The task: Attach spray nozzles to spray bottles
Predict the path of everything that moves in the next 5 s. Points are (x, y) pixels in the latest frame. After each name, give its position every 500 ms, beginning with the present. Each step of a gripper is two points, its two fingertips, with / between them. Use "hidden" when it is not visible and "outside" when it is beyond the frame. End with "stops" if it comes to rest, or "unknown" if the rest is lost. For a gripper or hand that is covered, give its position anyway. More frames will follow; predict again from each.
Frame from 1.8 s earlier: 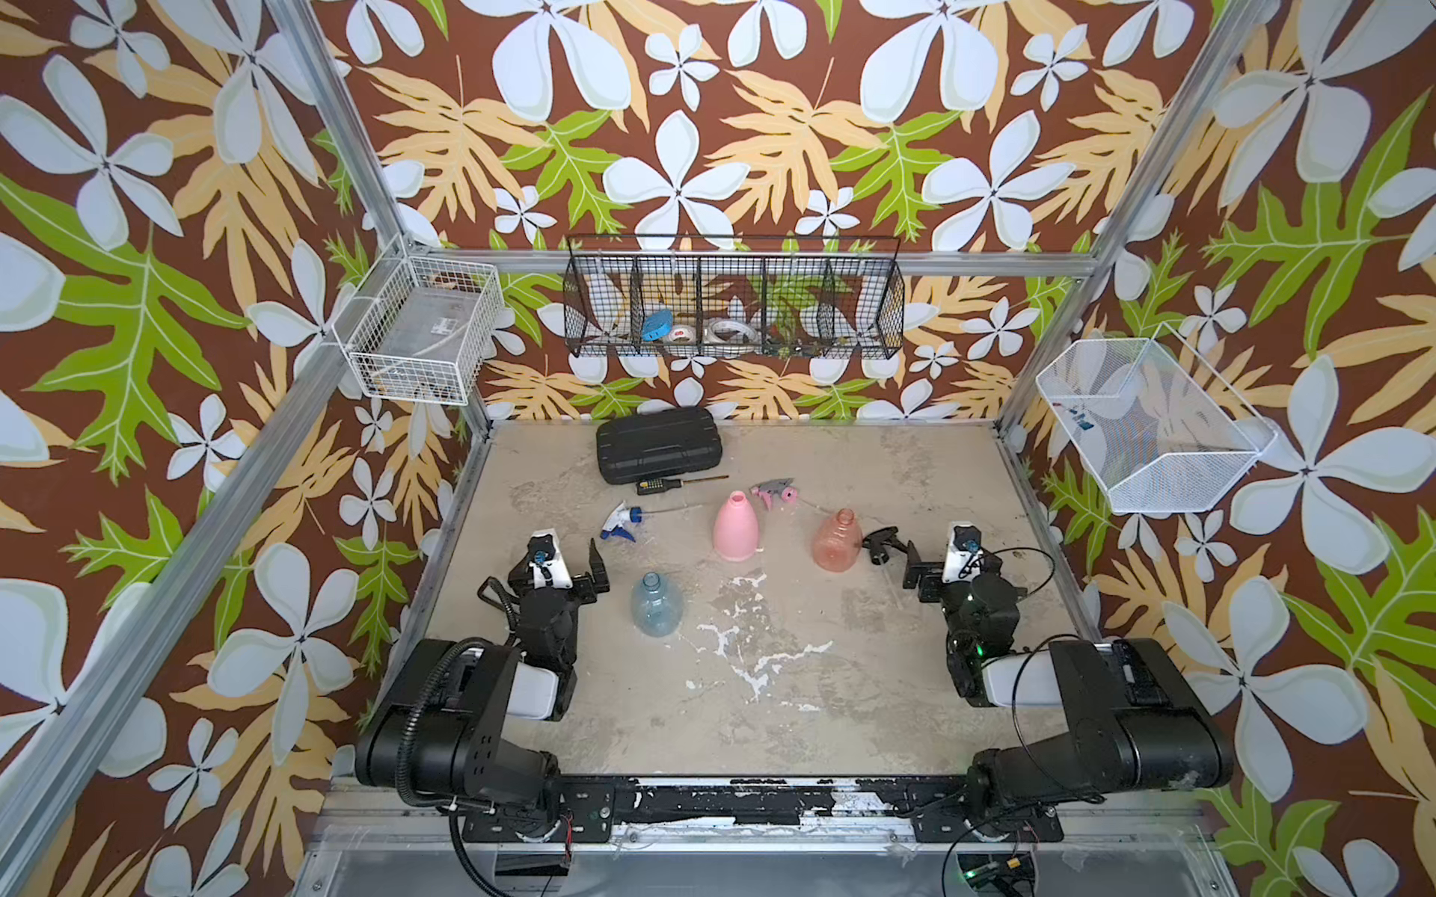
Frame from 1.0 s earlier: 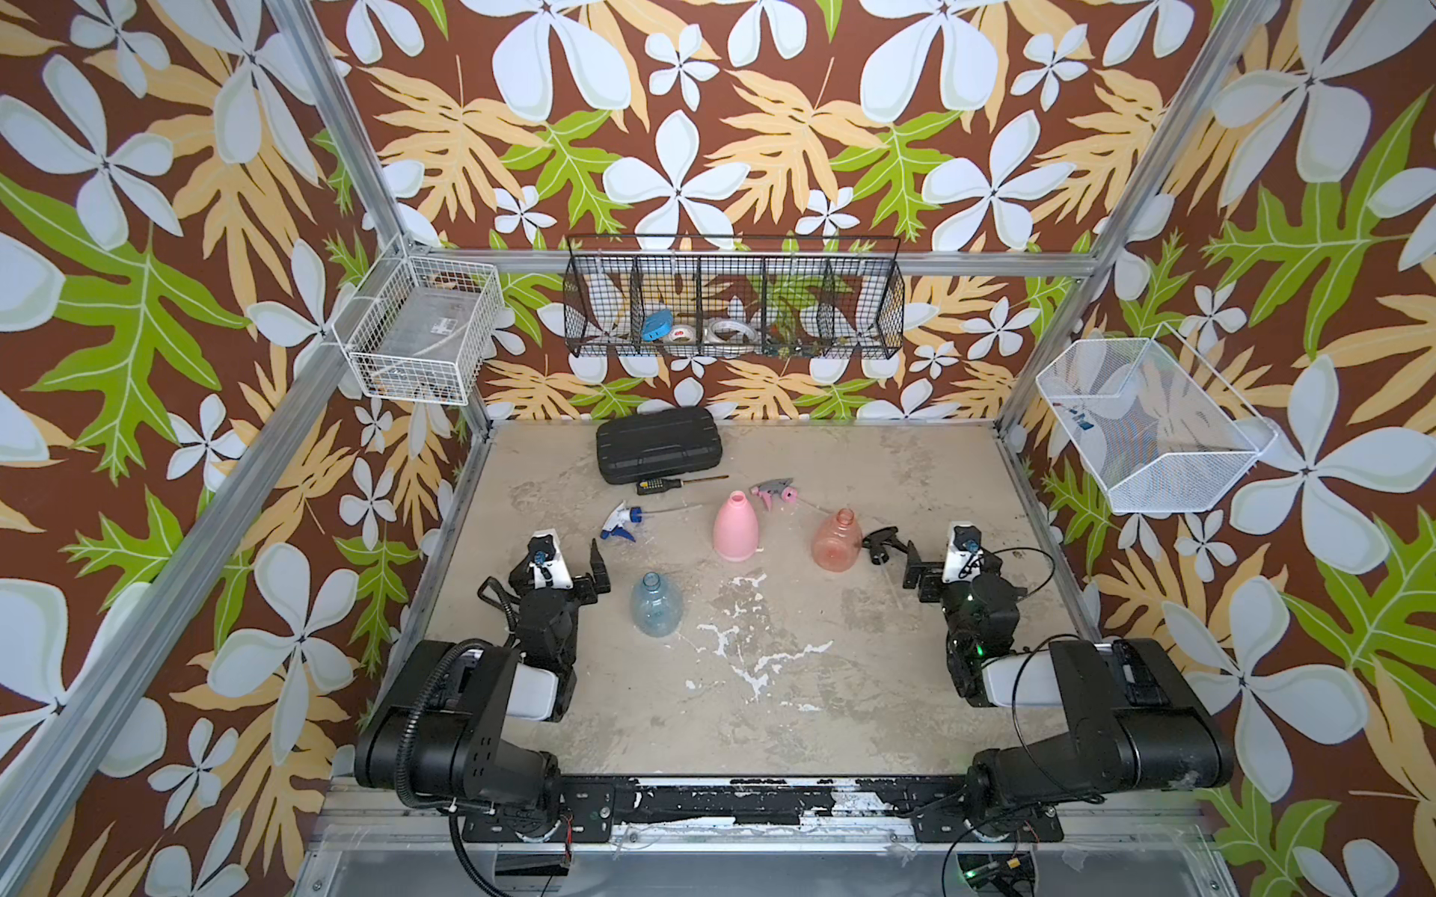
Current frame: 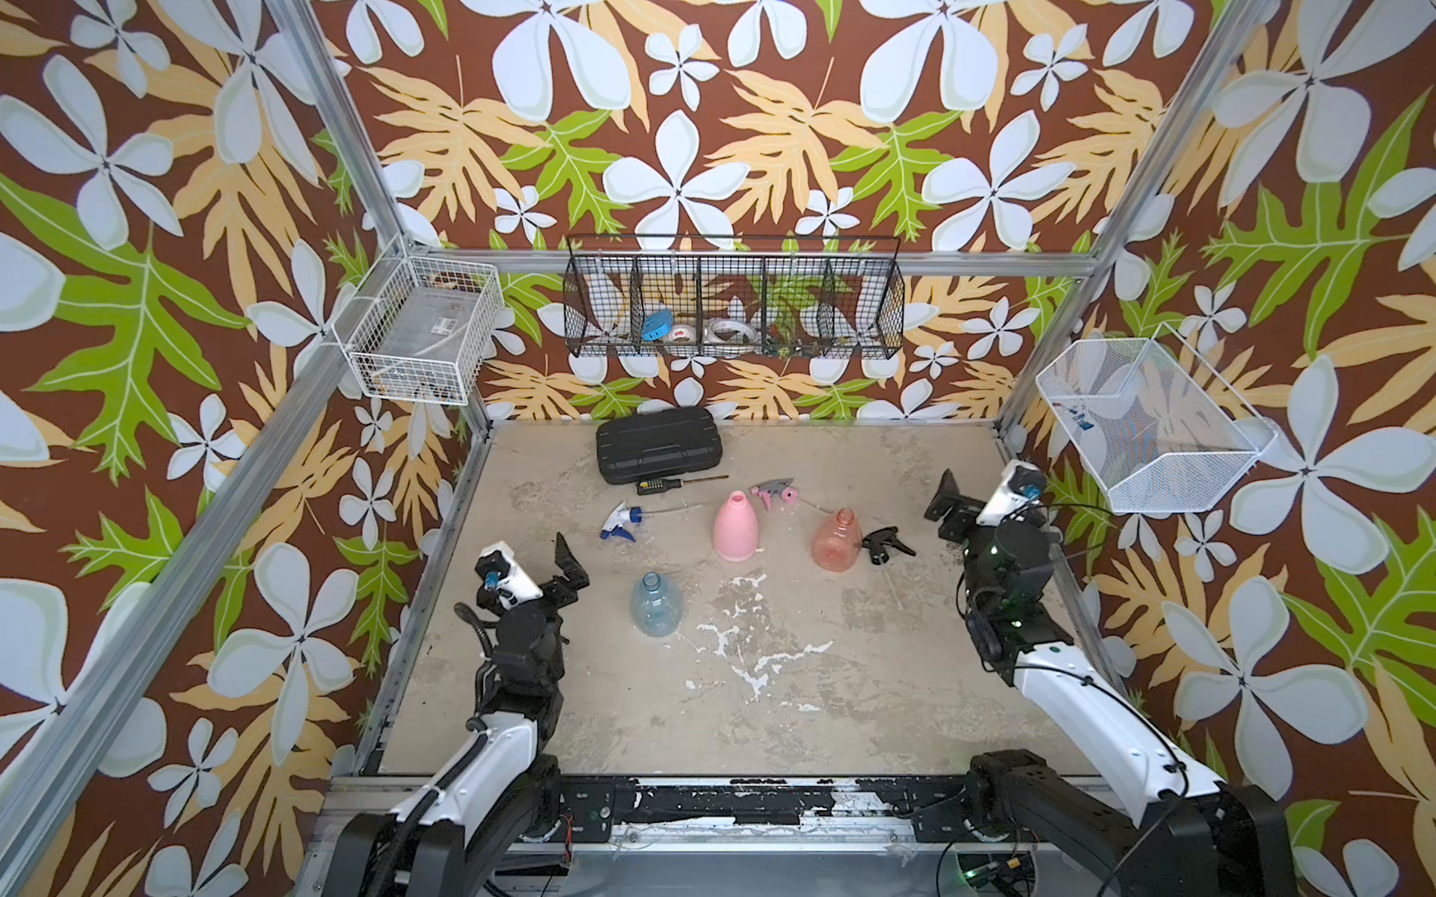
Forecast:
clear blue spray bottle: (655, 603) (655, 603) (655, 603) (655, 603) (655, 603) (655, 603) (655, 603) (655, 603) (658, 600) (700, 587) (751, 573)
robot's left gripper: (503, 563)/(559, 539) (539, 587)/(581, 556) (559, 584)/(596, 549) (524, 617)/(557, 570) (525, 623)/(556, 575) (522, 629)/(551, 578) (523, 629)/(552, 579) (526, 626)/(554, 577) (535, 628)/(561, 588) (605, 565)/(640, 548) (708, 558)/(747, 587)
robot's right gripper: (954, 471)/(1015, 492) (785, 504)/(823, 501) (735, 526)/(768, 513) (649, 573)/(681, 550) (625, 576)/(655, 557) (628, 574)/(656, 559) (630, 575)/(656, 562) (636, 574)/(657, 564) (641, 563)/(656, 556) (738, 523)/(754, 519) (804, 522)/(819, 517)

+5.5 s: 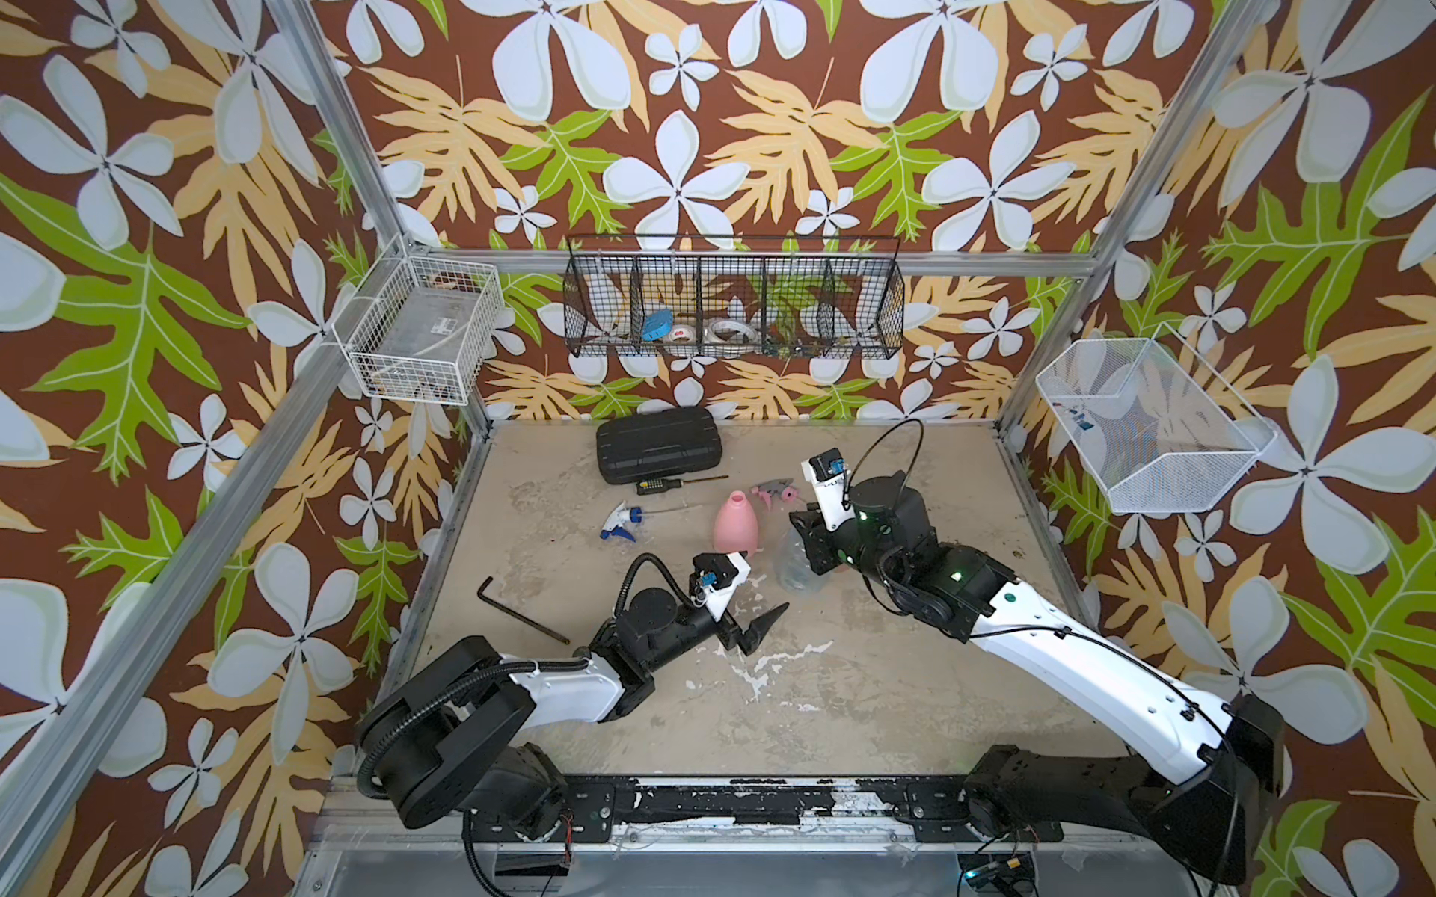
clear blue spray bottle: (801, 558) (790, 565) (779, 571) (769, 577) (763, 581) (758, 579) (732, 562) (702, 557) stops
robot's left gripper: (749, 556)/(787, 606) (762, 552)/(798, 603) (764, 553)/(798, 603) (764, 551)/(797, 599) (759, 559)/(793, 607) (755, 556)/(787, 600) (718, 554)/(756, 594) (680, 564)/(723, 592) (680, 559)/(721, 585) stops
robot's right gripper: (792, 515)/(807, 508) (778, 515)/(791, 506) (763, 520)/(776, 511) (759, 522)/(772, 512) (751, 527)/(763, 517) (741, 524)/(754, 514) (724, 508)/(744, 492) (703, 482)/(725, 465) (681, 522)/(709, 498) (676, 512)/(705, 489) (668, 512)/(699, 492)

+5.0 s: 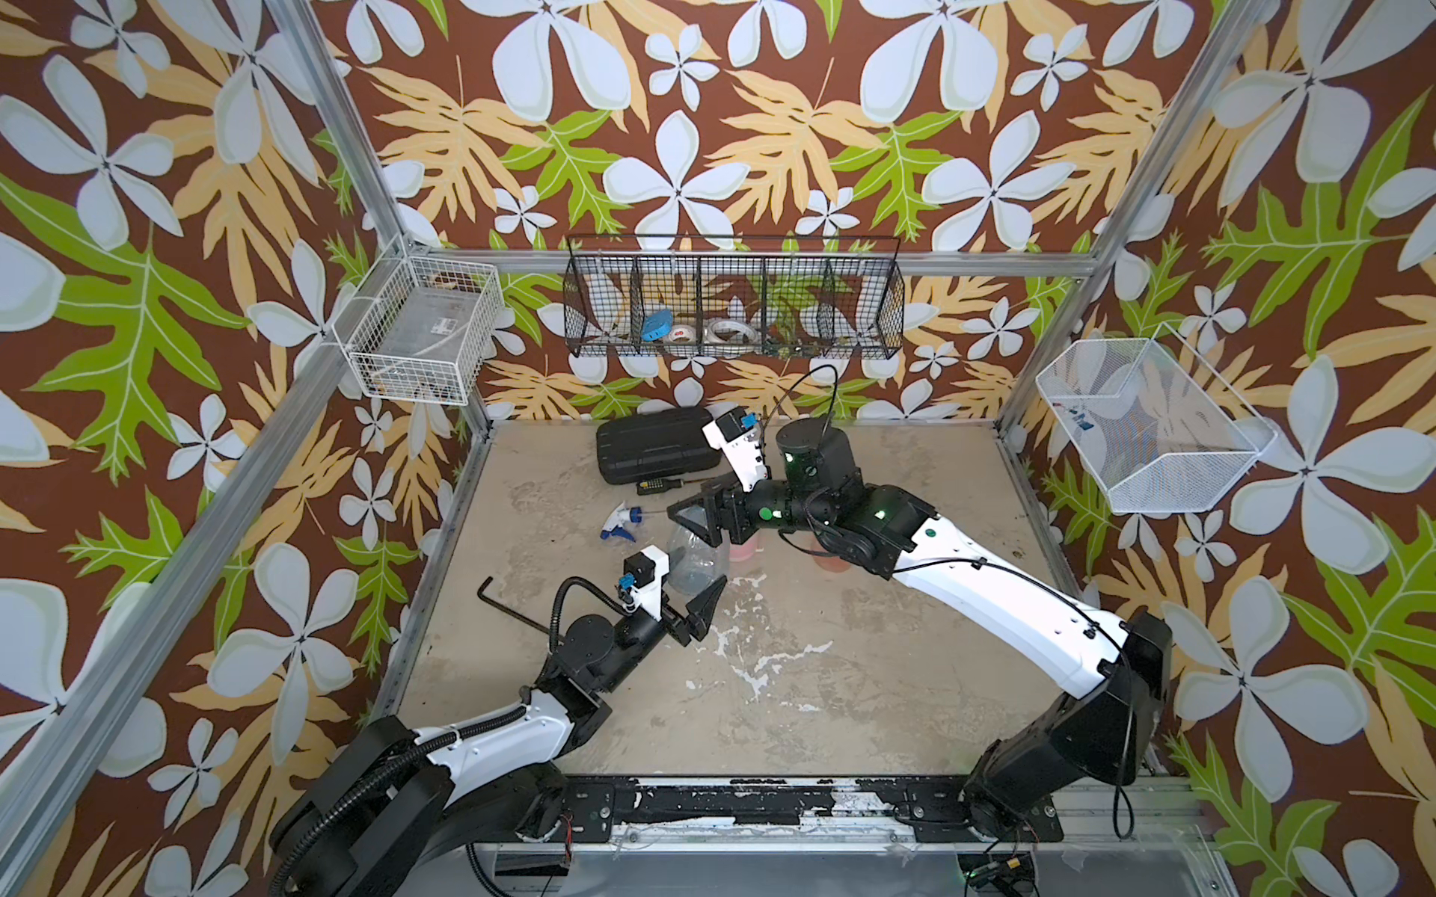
clear blue spray bottle: (696, 565) (693, 566) (686, 563) (634, 531) (572, 499) (560, 493) (576, 493) (575, 490) (574, 490) (576, 496) (579, 505)
blue and white spray nozzle: (628, 520) (628, 520) (628, 520) (628, 520) (628, 520) (630, 523) (633, 527) hidden hidden hidden (639, 547)
robot's left gripper: (686, 551)/(724, 579) (688, 550)/(725, 578) (686, 553)/(723, 582) (644, 536)/(686, 551) (561, 514)/(608, 509) (561, 518)/(607, 510) (573, 510)/(618, 504) (573, 508)/(618, 503) (572, 505)/(618, 501) (571, 514)/(617, 510) (575, 524)/(620, 520)
robot's right gripper: (668, 512)/(699, 492) (659, 521)/(690, 496) (653, 534)/(683, 506) (738, 493)/(767, 479) (645, 531)/(668, 520) (627, 503)/(654, 491) (627, 535)/(655, 524) (624, 538)/(654, 530) (623, 527)/(651, 519) (618, 524)/(640, 516) (630, 530)/(643, 525)

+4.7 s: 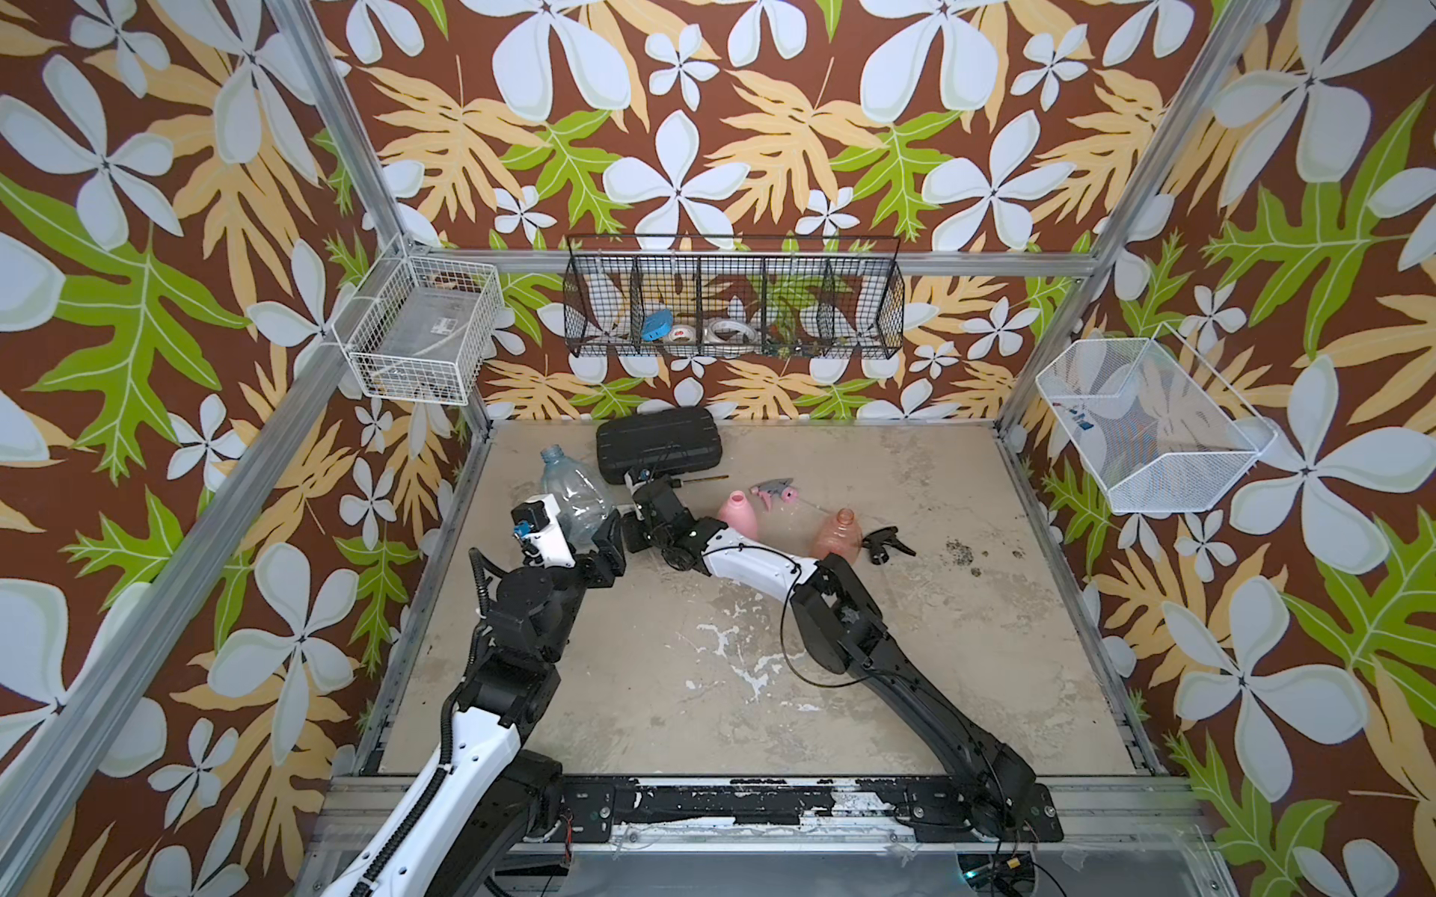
clear blue spray bottle: (577, 500) (581, 509) (625, 512) (669, 514) (695, 519) (702, 532) (720, 537) (726, 522) (722, 520) (741, 529) (758, 534)
blue and white spray nozzle: hidden (639, 547) (720, 576) (800, 604) (846, 621) (844, 621) (843, 621) (840, 619) (837, 612) (870, 498) (843, 397)
robot's left gripper: (572, 518)/(617, 514) (580, 526)/(623, 523) (610, 522)/(650, 526) (687, 540)/(724, 554) (701, 532)/(735, 549) (696, 542)/(731, 566) (722, 536)/(753, 570) (725, 520)/(757, 559) (717, 516)/(752, 552) (738, 519)/(769, 558) (757, 527)/(784, 569)
robot's right gripper: (622, 522)/(635, 517) (645, 548)/(659, 542) (743, 601)/(757, 596) (853, 621)/(868, 622) (835, 621)/(868, 628) (837, 621)/(864, 622) (847, 637)/(873, 636) (844, 628)/(866, 627) (845, 620)/(861, 620) (892, 519)/(909, 520) (821, 374)/(835, 369)

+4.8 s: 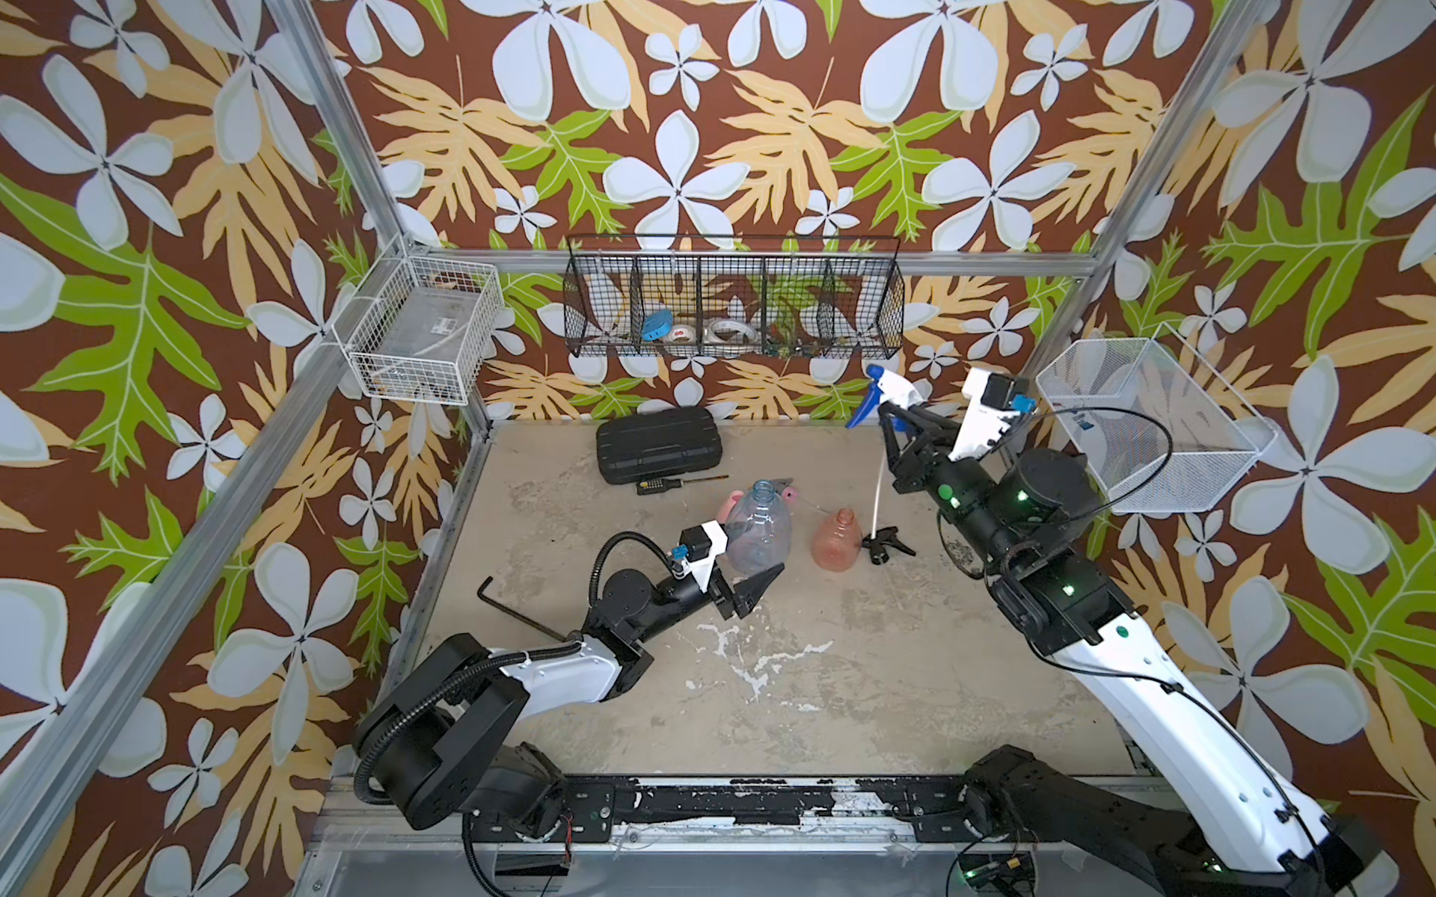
clear blue spray bottle: (756, 531) (760, 537) (761, 538) (762, 535) (759, 527) (754, 519) (752, 517) (752, 517) (752, 514) (745, 506) (739, 502)
blue and white spray nozzle: (886, 404) (778, 387) (742, 380) (736, 383) (744, 403) (754, 428) (765, 452) (762, 444) (757, 438) (747, 440) hidden
robot's left gripper: (753, 525)/(782, 566) (758, 535)/(783, 577) (758, 535)/(783, 579) (759, 530)/(784, 574) (759, 510)/(783, 550) (762, 500)/(786, 540) (753, 498)/(781, 541) (756, 508)/(782, 551) (750, 512)/(777, 554) (731, 499)/(769, 530) (723, 498)/(764, 526)
robot's right gripper: (881, 403)/(896, 403) (762, 377)/(776, 368) (738, 376)/(751, 367) (733, 378)/(745, 369) (747, 417)/(759, 406) (752, 432)/(765, 422) (758, 460)/(779, 440) (757, 456)/(781, 433) (771, 440)/(805, 414) (741, 410)/(783, 404) (699, 413)/(742, 406)

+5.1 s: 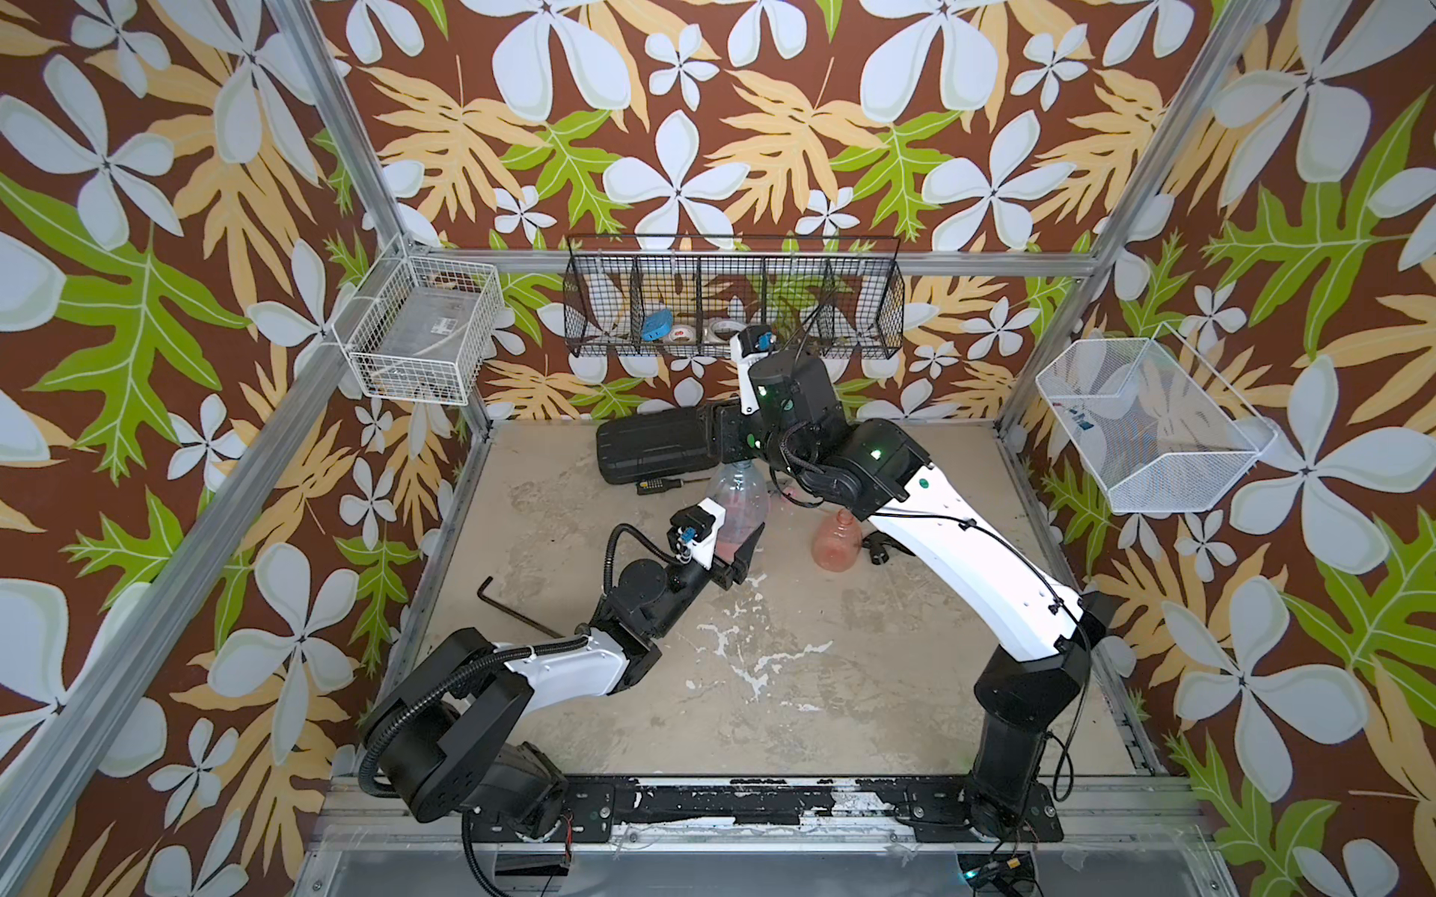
clear blue spray bottle: (738, 502) (734, 507) (745, 530) (748, 535) (751, 538) (746, 526) (740, 508) (745, 503) (754, 502) stops
robot's left gripper: (722, 498)/(763, 526) (718, 497)/(760, 526) (741, 520)/(775, 557) (751, 529)/(779, 571) (756, 529)/(780, 571) (752, 520)/(775, 560) (734, 498)/(766, 531) (735, 485)/(773, 513) (743, 487)/(780, 515) stops
robot's right gripper: (698, 414)/(739, 408) (721, 415)/(734, 412) (735, 437)/(748, 431) (730, 449)/(742, 440) (732, 460)/(743, 450) (734, 450)/(744, 440) (717, 434)/(728, 426) (738, 413)/(752, 411) (752, 417)/(766, 416) (743, 431)/(772, 425) (759, 455)/(802, 436)

